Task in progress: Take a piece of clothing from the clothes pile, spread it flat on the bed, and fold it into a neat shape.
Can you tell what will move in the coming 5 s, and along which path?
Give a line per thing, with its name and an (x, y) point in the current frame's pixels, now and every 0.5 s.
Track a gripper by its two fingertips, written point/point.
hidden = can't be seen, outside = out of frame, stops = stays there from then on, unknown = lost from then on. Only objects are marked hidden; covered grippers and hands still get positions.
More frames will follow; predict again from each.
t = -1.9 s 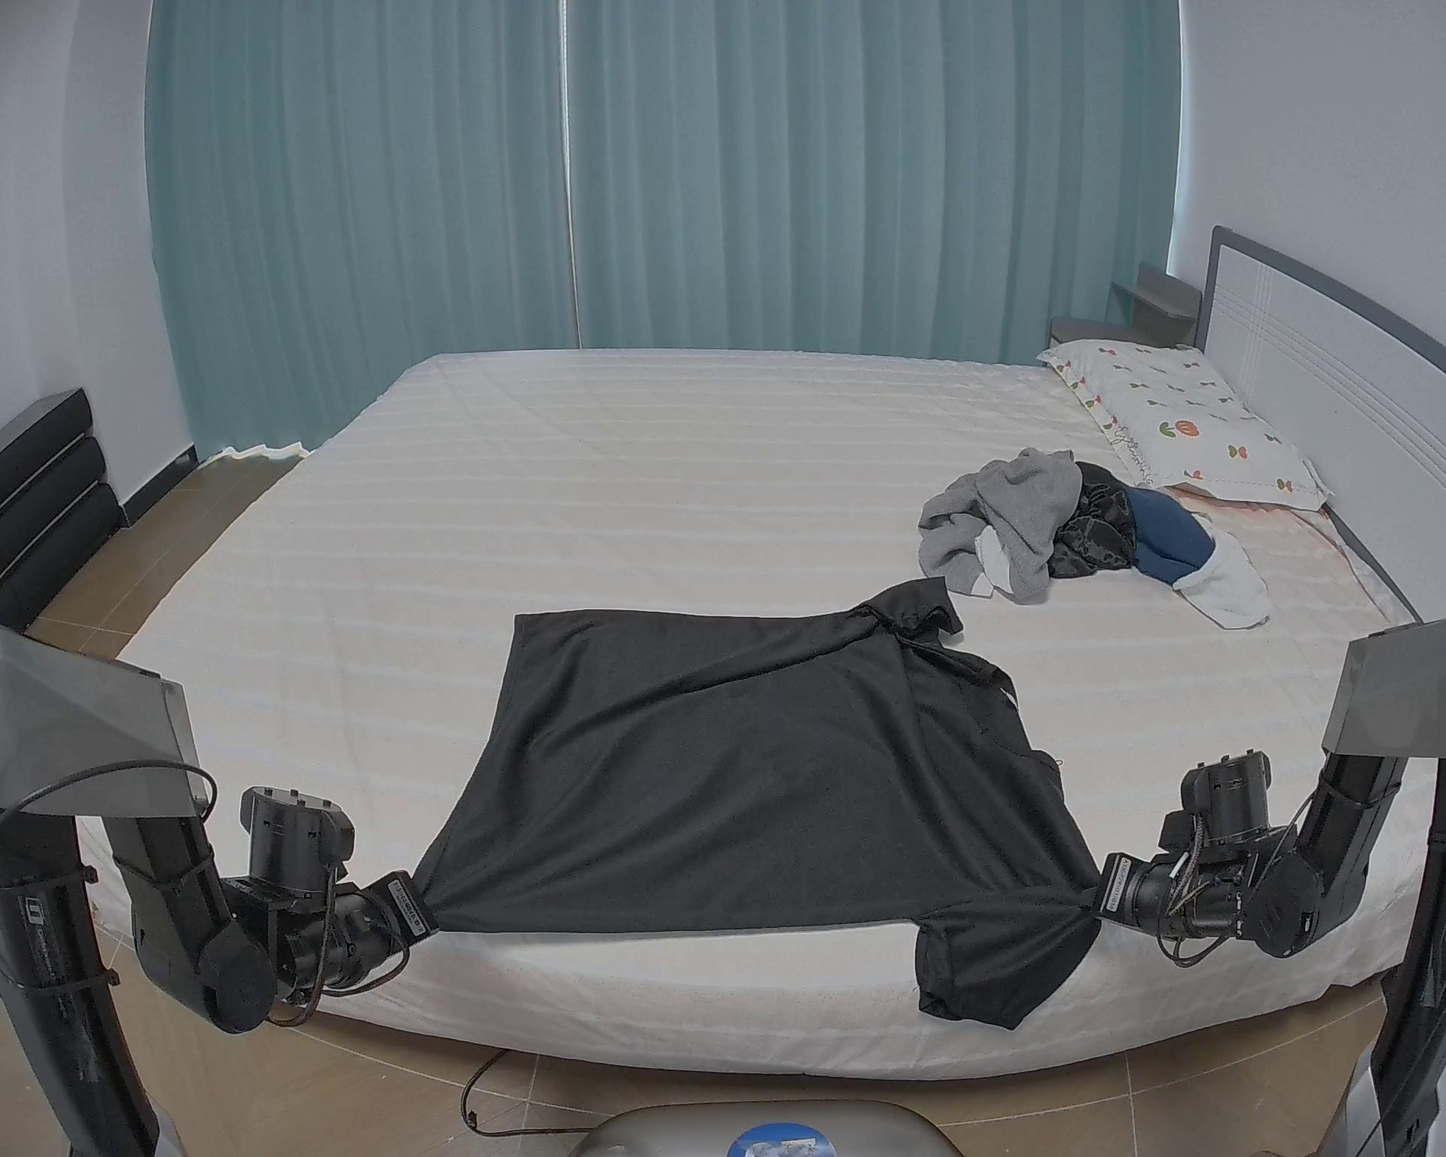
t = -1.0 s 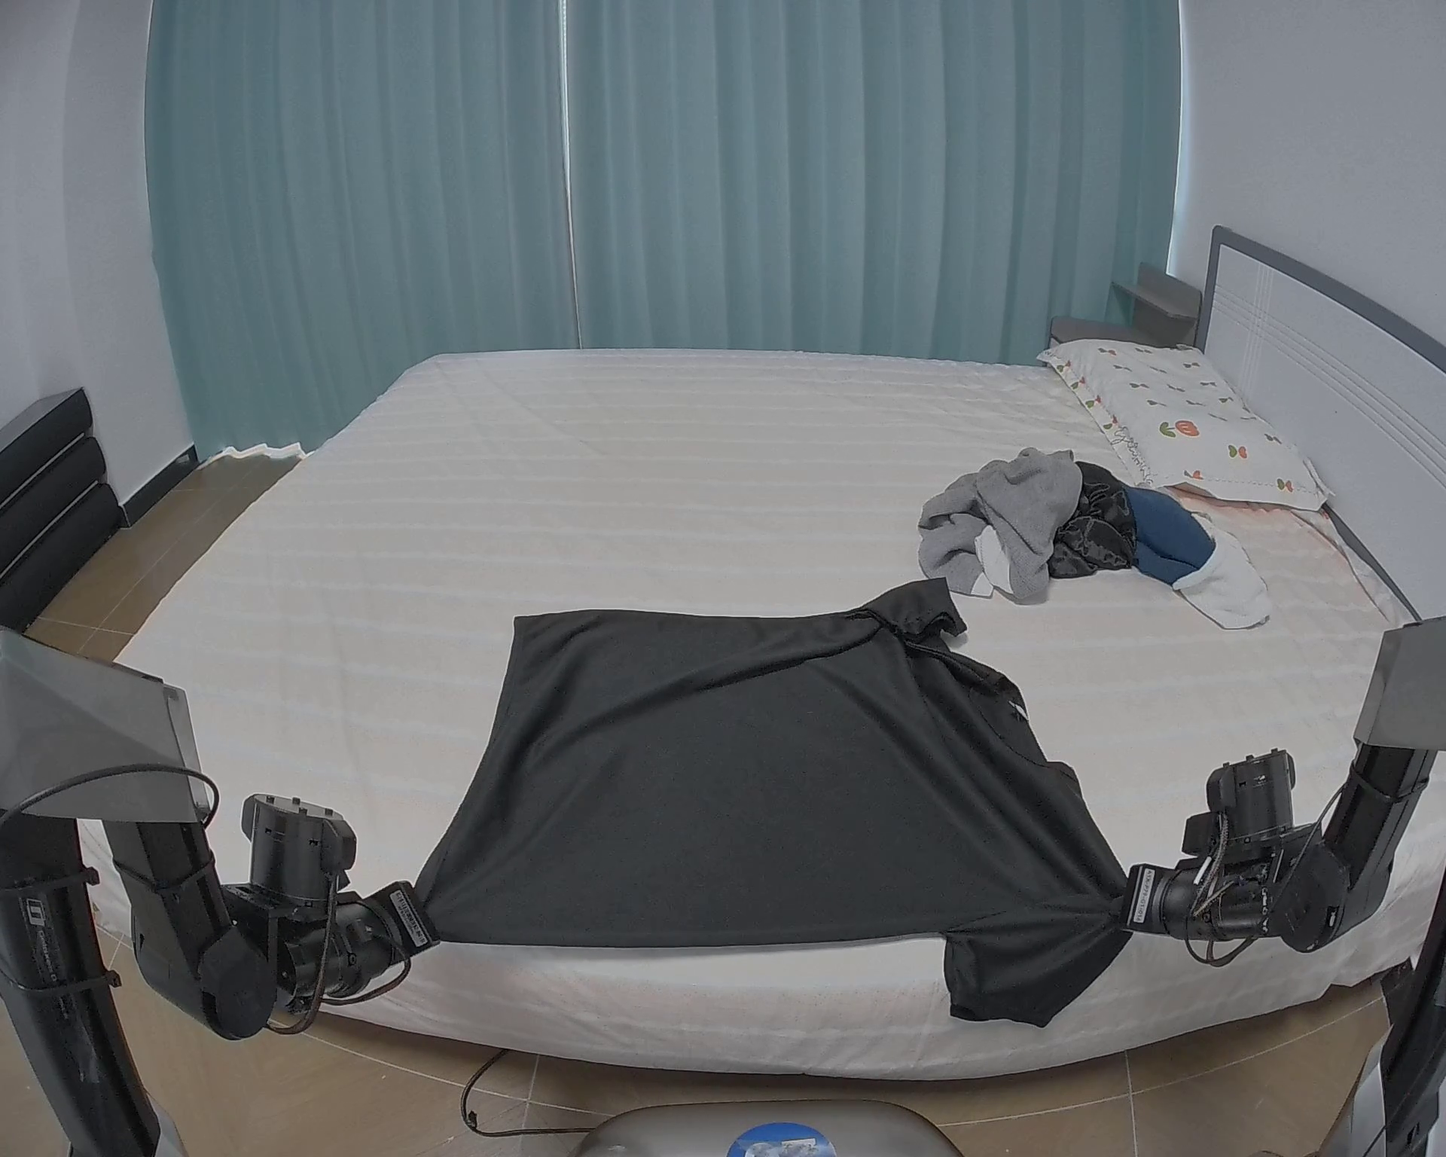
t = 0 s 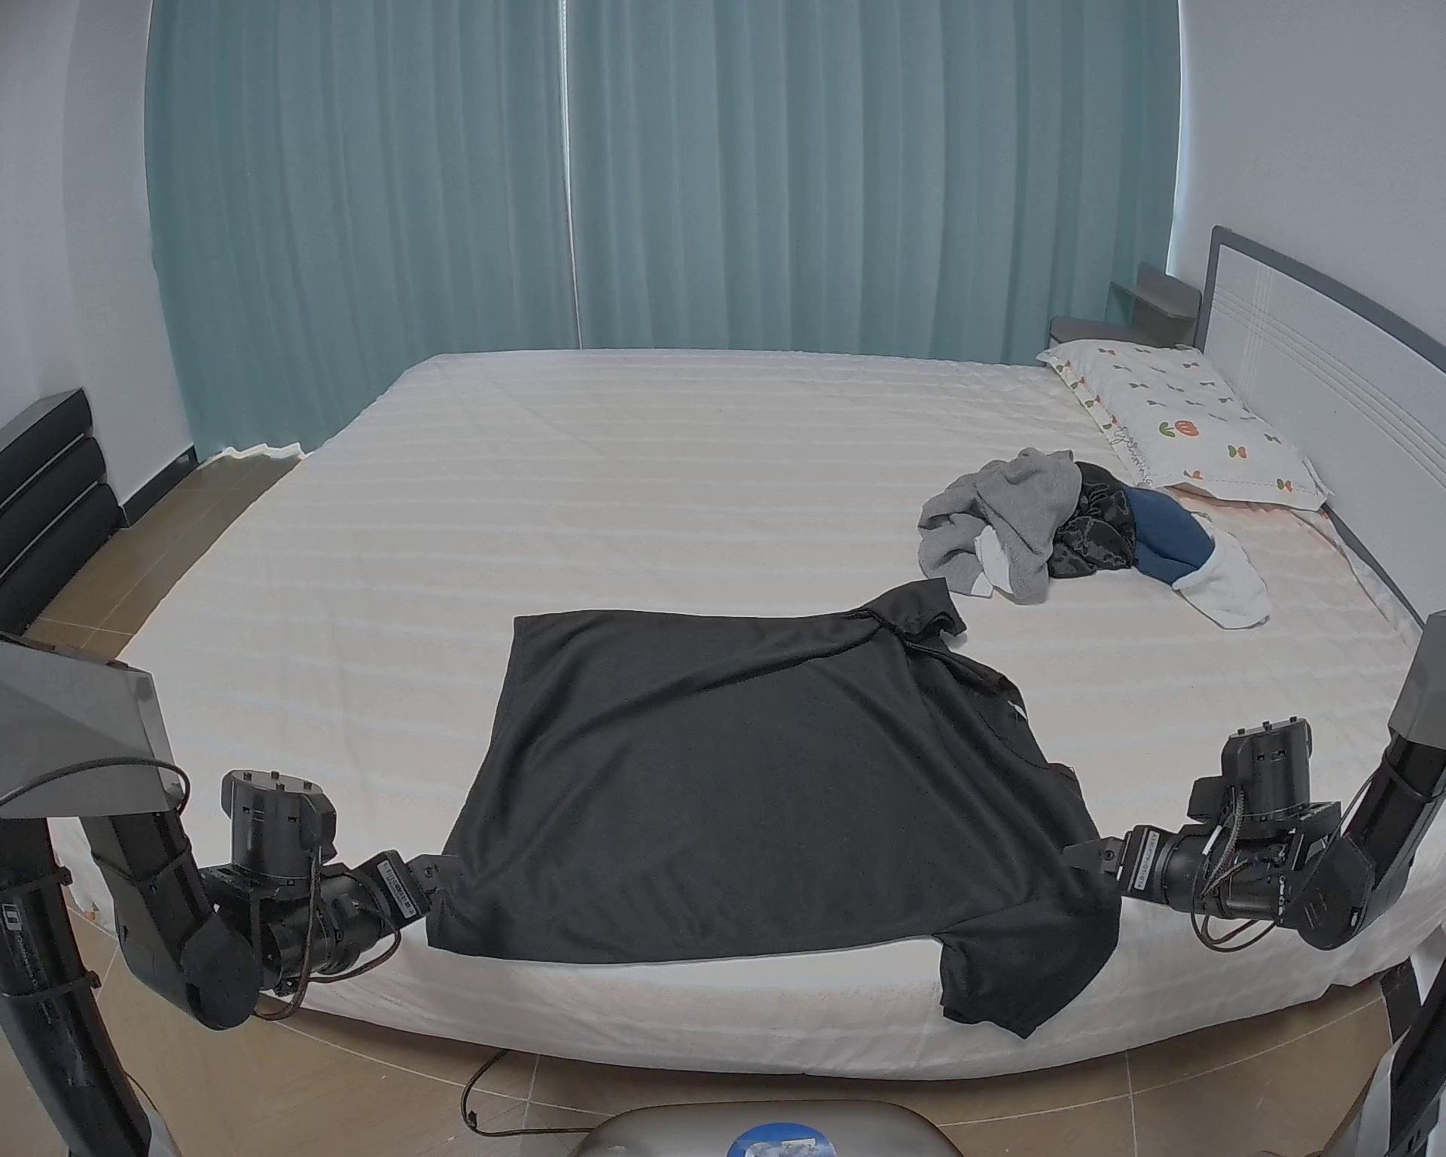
black t-shirt: (780, 798) (802, 804) (810, 829) (809, 865) stops
robot's left gripper: (374, 910)/(453, 865) (374, 907)/(452, 860) (380, 901)/(456, 850) (393, 898)/(464, 839) (435, 822)/(501, 753) (508, 703)/(567, 638) (520, 717)/(576, 657) (540, 696)/(562, 672) (517, 646)/(519, 642) stops
robot's right gripper: (1071, 843)/(1148, 867) (1070, 834)/(1146, 858) (1064, 818)/(1139, 849) (1062, 820)/(1136, 850) (1054, 817)/(1127, 851) (1039, 827)/(1114, 858) (1031, 827)/(1106, 859) (1028, 799)/(1097, 844) (1003, 704)/(1068, 760) (932, 640)/(1000, 694) (912, 606)/(977, 659)

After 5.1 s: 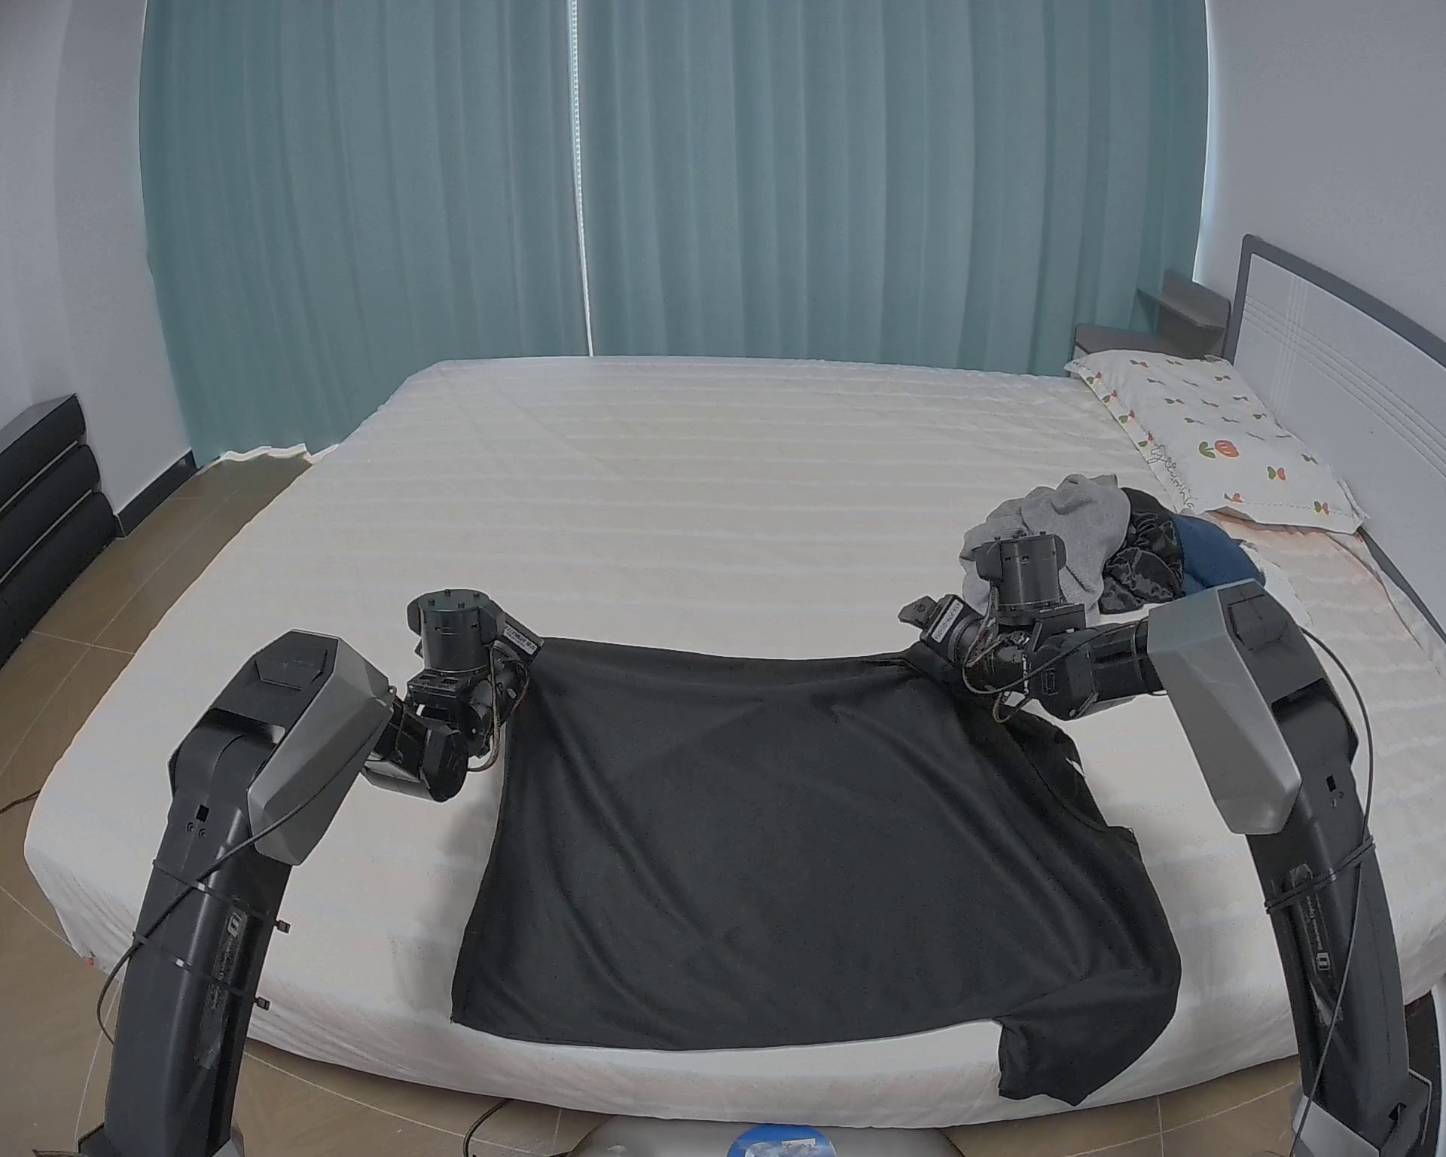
black t-shirt: (807, 859) (809, 850) (809, 853) (809, 854) (809, 854) (810, 854) (811, 853) (813, 852) (816, 843) (818, 832) (818, 823)
robot's left gripper: (509, 645)/(512, 641) (509, 649)/(512, 645) (509, 651)/(512, 647) (510, 652)/(512, 648) (510, 653)/(512, 650) (510, 654)/(512, 650) (509, 655)/(512, 652) (509, 658)/(512, 654) (496, 648)/(498, 644) (489, 638)/(491, 634) (484, 626)/(487, 622)
robot's right gripper: (910, 597)/(973, 650) (958, 527)/(1018, 567) (1004, 541)/(1061, 585) (981, 601)/(1031, 666) (930, 603)/(987, 670) (936, 631)/(1014, 651) (953, 675)/(1007, 681) (1019, 647)/(1024, 648) (1047, 626)/(1051, 628) (1057, 594)/(1061, 597) (1049, 604)/(1053, 606)

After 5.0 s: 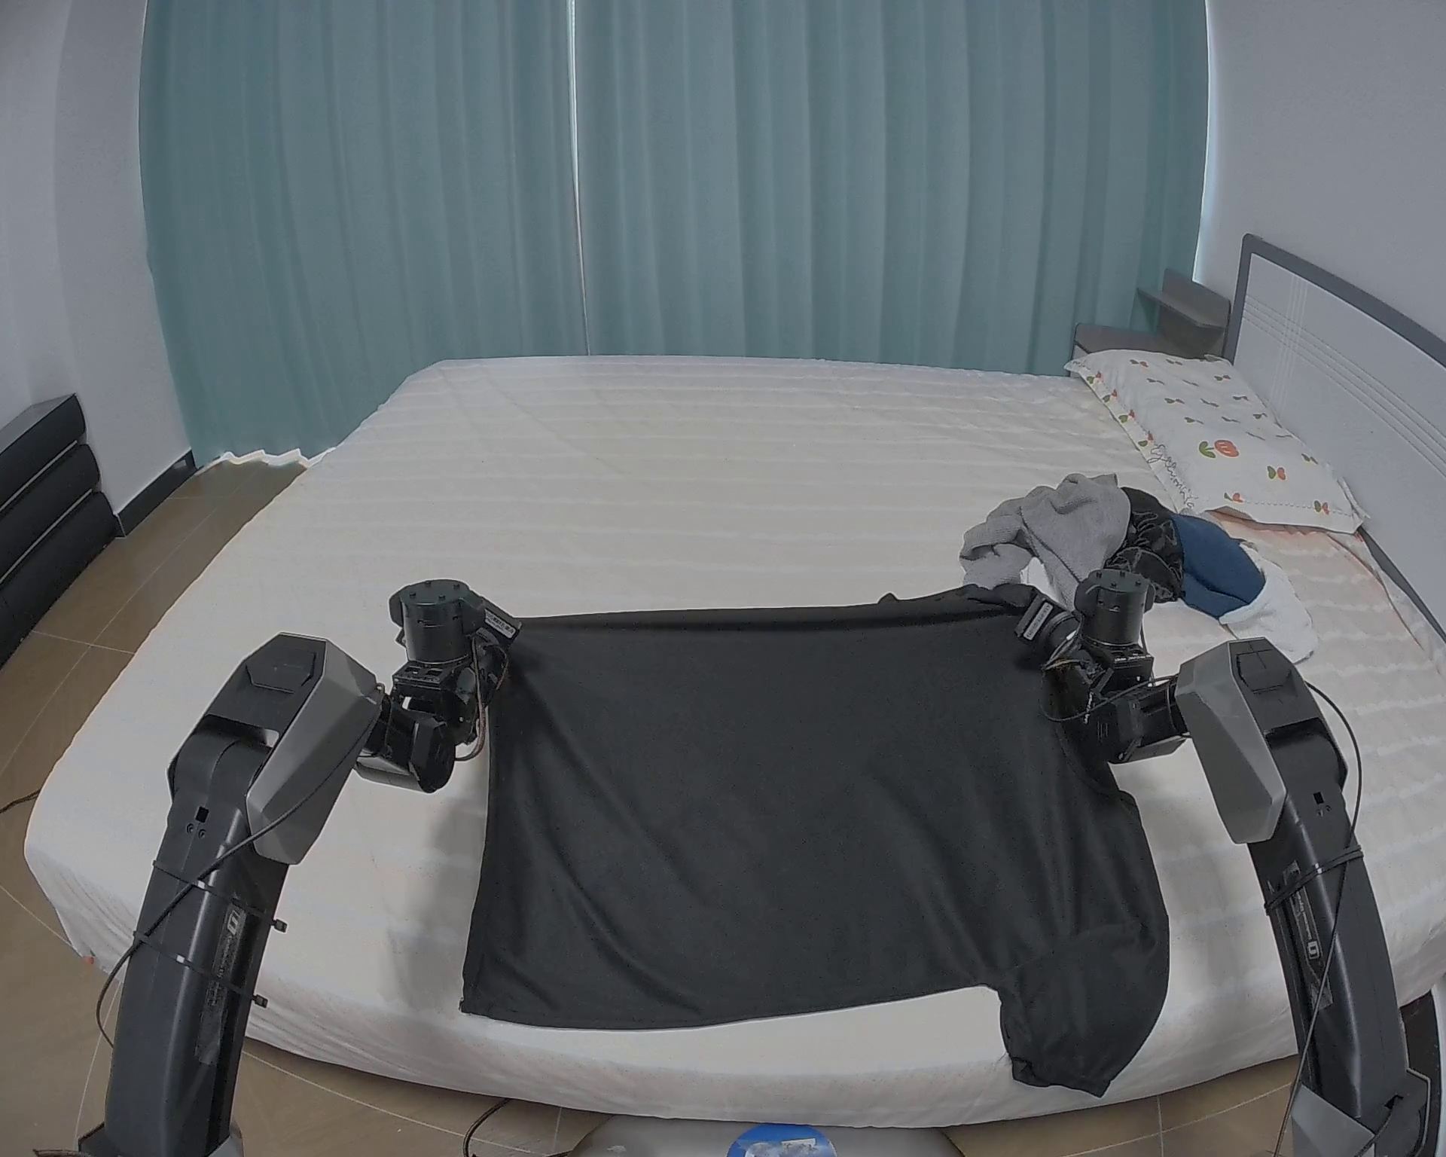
black t-shirt: (818, 823) (822, 832) (822, 832) (822, 832) (822, 827) (821, 803) (812, 776) (782, 776) (761, 784) stops
robot's left gripper: (484, 626)/(487, 622) (472, 661)/(516, 596) (458, 689)/(502, 621) (432, 735)/(480, 658) (437, 858)/(494, 775) (455, 938)/(517, 856) (465, 945)/(523, 858) (465, 949)/(525, 865) (429, 979)/(501, 913) (413, 957)/(483, 894) (426, 918)/(430, 915)
robot's right gripper: (1049, 604)/(1053, 606) (1022, 594)/(1080, 633) (1059, 588)/(1112, 634) (1087, 648)/(1136, 706) (1114, 744)/(1162, 808) (1121, 795)/(1168, 858) (1108, 808)/(1158, 868) (1101, 818)/(1152, 877) (1093, 835)/(1145, 892) (1086, 848)/(1141, 902) (1063, 874)/(1122, 923)

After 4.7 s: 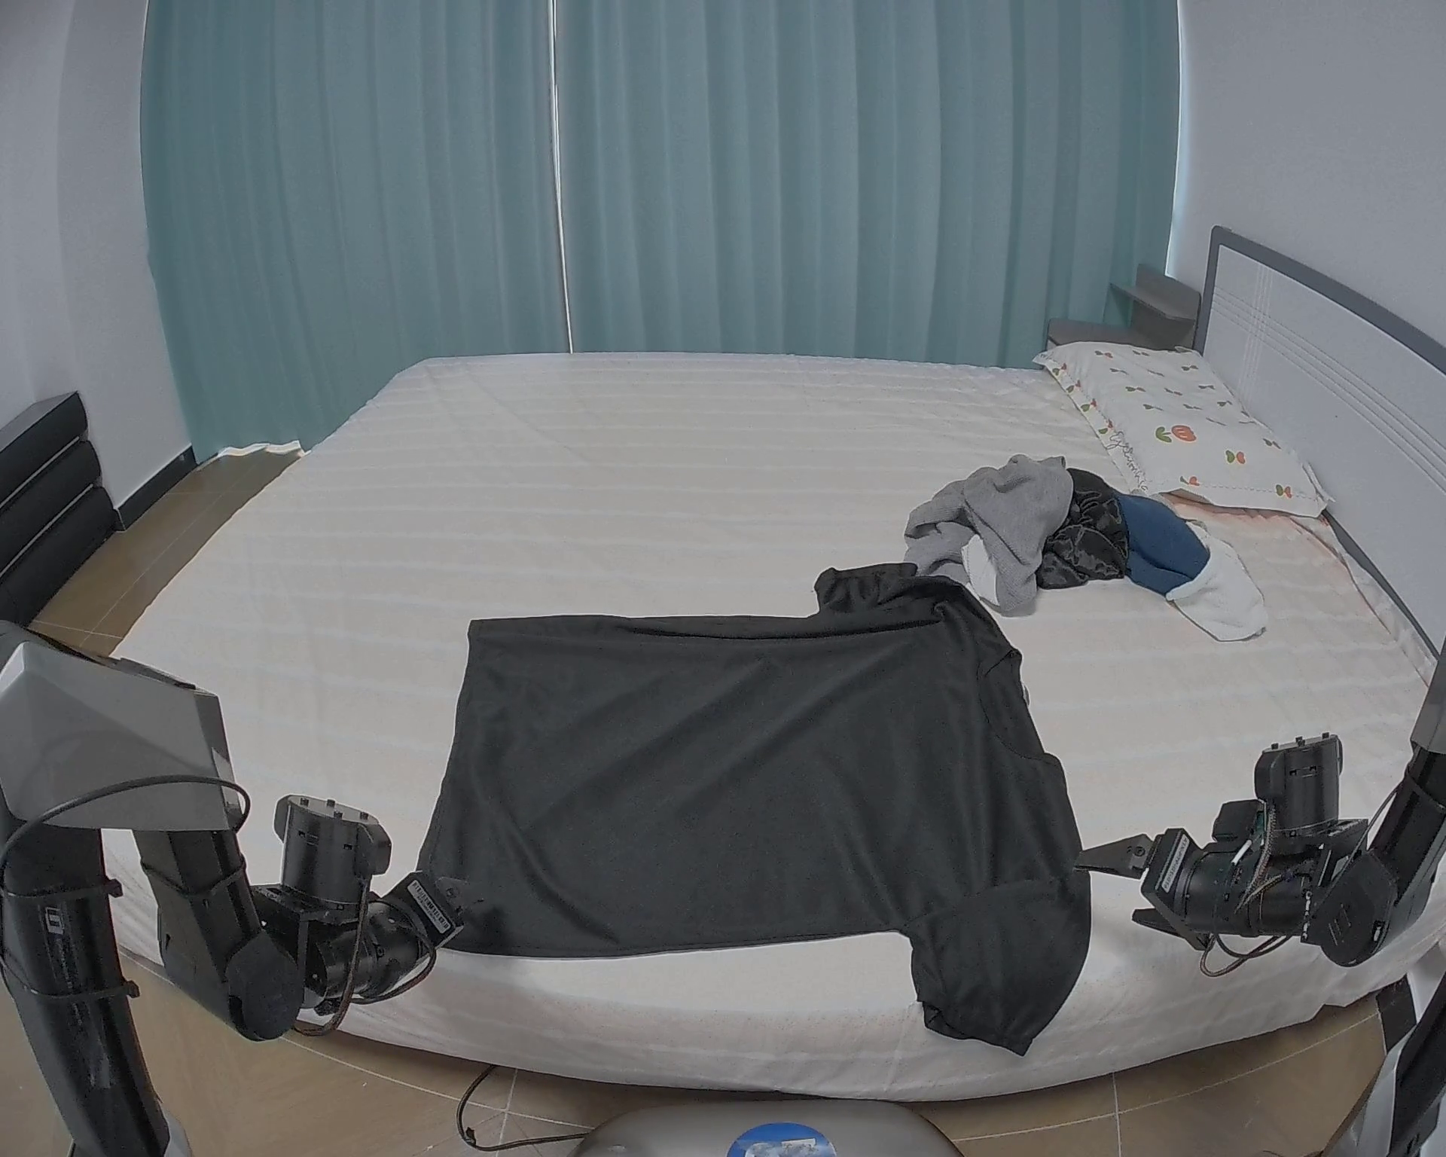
black t-shirt: (761, 786) (761, 784) (761, 782) (762, 784) (764, 794) (763, 811) (762, 815) (762, 821) (758, 842) (757, 859) (757, 838)
robot's left gripper: (418, 941)/(471, 897) (419, 918)/(423, 914) (417, 913)/(420, 910) (415, 918)/(419, 915) (394, 935)/(398, 932) (378, 963)/(382, 961) (375, 967)/(380, 965) (371, 968)/(376, 966) (357, 999)/(362, 999) (351, 1030)/(356, 1030) (348, 951)/(353, 950)
robot's right gripper: (1081, 853)/(1136, 906) (1044, 872)/(1104, 917) (1028, 891)/(1093, 928) (1077, 918)/(1081, 920) (1104, 955)/(1108, 956) (1113, 983)/(1117, 983) (1116, 955)/(1120, 955) (1117, 990)/(1121, 990) (1114, 1030)/(1118, 1029) (1122, 1027)/(1127, 1026) (1129, 954)/(1133, 954)

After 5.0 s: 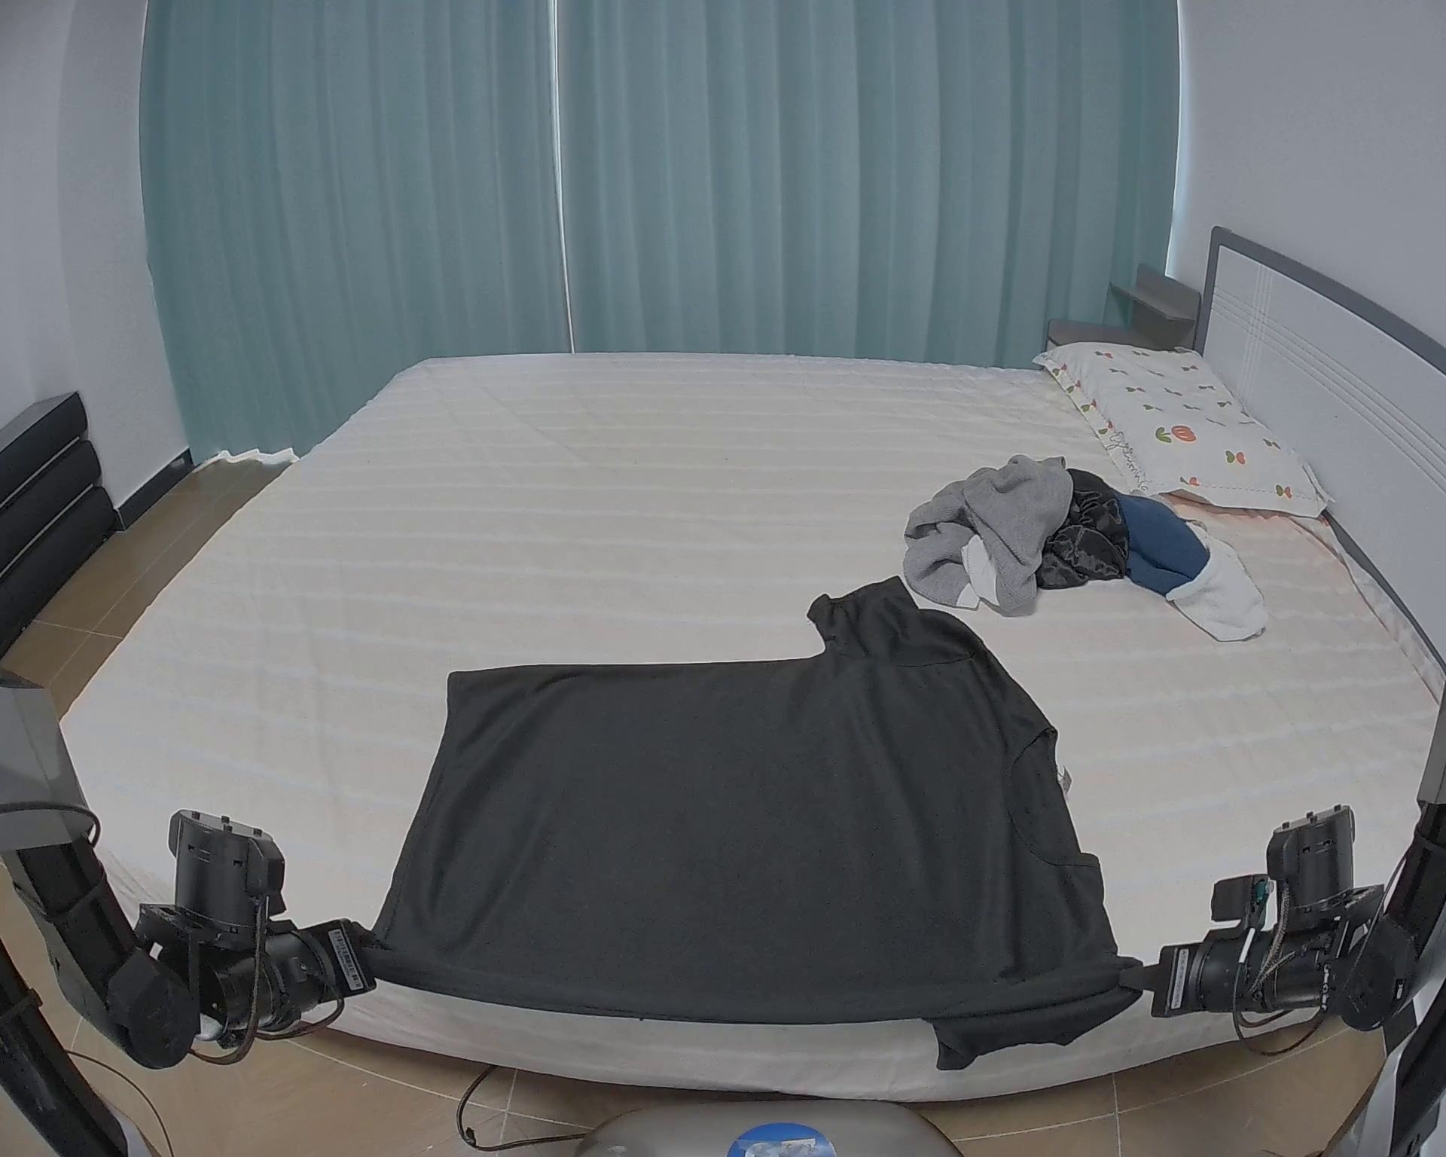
black t-shirt: (757, 838) (758, 828) (759, 818) (758, 813) (755, 807) (755, 805) (755, 804) (755, 804) (754, 809) (753, 829) (752, 850)
robot's left gripper: (348, 951)/(353, 950) (336, 912)/(341, 911) (333, 938)/(338, 936) (350, 874)/(355, 872) (379, 843)/(384, 840) (394, 837)/(398, 834) (374, 870)/(440, 818) (372, 865)/(433, 794) (357, 859)/(411, 781) (378, 864)/(436, 794) (383, 864)/(447, 818)
robot's right gripper: (1129, 954)/(1133, 954) (1129, 859)/(1132, 860) (1126, 881)/(1130, 881) (1109, 832)/(1113, 832) (1081, 794)/(1085, 795) (1059, 777)/(1063, 779) (1019, 758)/(1069, 785) (1040, 751)/(1091, 801) (1047, 791)/(1096, 845) stops

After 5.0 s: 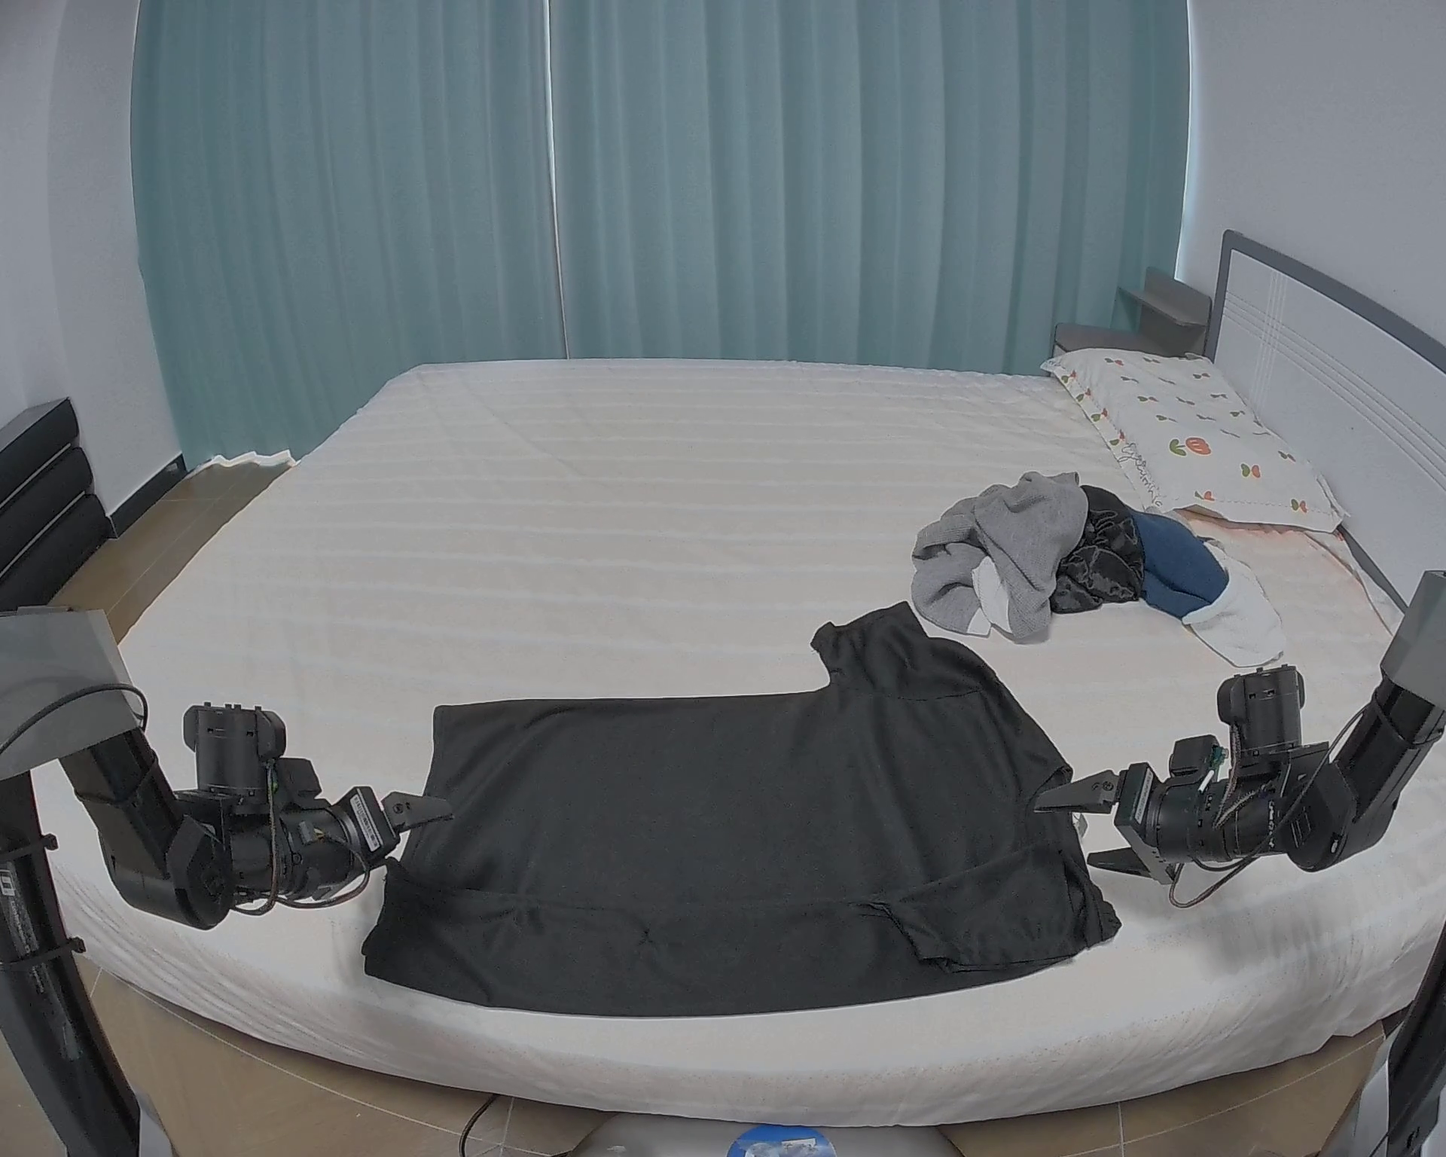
robot's left gripper: (383, 864)/(447, 818) (399, 874)/(429, 852) (388, 864)/(392, 861) (389, 863)/(392, 860) (389, 864)/(393, 861) (389, 865)/(393, 861) (389, 864)/(393, 861) (383, 854)/(387, 851) (363, 852)/(367, 849) (344, 867)/(348, 863) (331, 879)/(335, 876)
robot's right gripper: (1042, 794)/(1092, 848) (1042, 794)/(1092, 847) (1025, 780)/(1077, 830) (997, 798)/(1056, 828) (997, 823)/(1056, 849) (1007, 807)/(1065, 834) (1015, 827)/(1055, 844) (1060, 833)/(1062, 835) (1096, 817)/(1099, 819) (1137, 813)/(1140, 814) (1165, 836)/(1167, 837)

